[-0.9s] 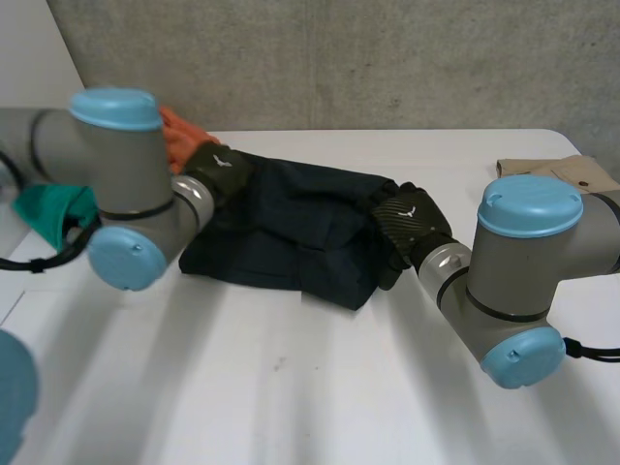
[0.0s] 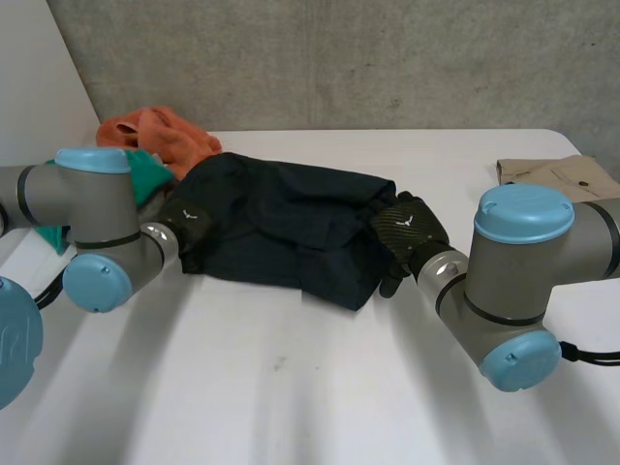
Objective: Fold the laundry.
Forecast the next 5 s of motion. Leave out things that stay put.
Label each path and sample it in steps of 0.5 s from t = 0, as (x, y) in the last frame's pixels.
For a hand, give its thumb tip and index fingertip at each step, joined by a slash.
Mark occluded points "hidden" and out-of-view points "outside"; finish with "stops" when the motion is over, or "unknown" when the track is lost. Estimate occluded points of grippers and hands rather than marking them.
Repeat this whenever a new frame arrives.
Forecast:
dark navy shorts: (290, 228) (268, 223) (271, 238) (279, 250) (282, 250) (288, 251) (294, 252) (298, 260) (300, 273) (300, 272) (300, 262)
left black-gloved robot hand: (192, 265)/(210, 222) (286, 140)/(302, 106) (284, 150)/(311, 89) (227, 290)/(259, 213) (201, 314)/(226, 250) (193, 240)/(211, 194) (185, 167)/(196, 139) (183, 220)/(201, 181) (184, 358)/(220, 288) (181, 377)/(215, 313) (173, 315)/(194, 283)
right black-gloved robot hand: (386, 293)/(361, 216) (395, 281)/(371, 204) (412, 267)/(381, 191) (384, 267)/(362, 217) (370, 244)/(357, 212) (385, 197)/(374, 169) (400, 151)/(391, 125) (419, 193)/(403, 161) (441, 294)/(411, 250) (444, 317)/(415, 277) (436, 289)/(418, 263)

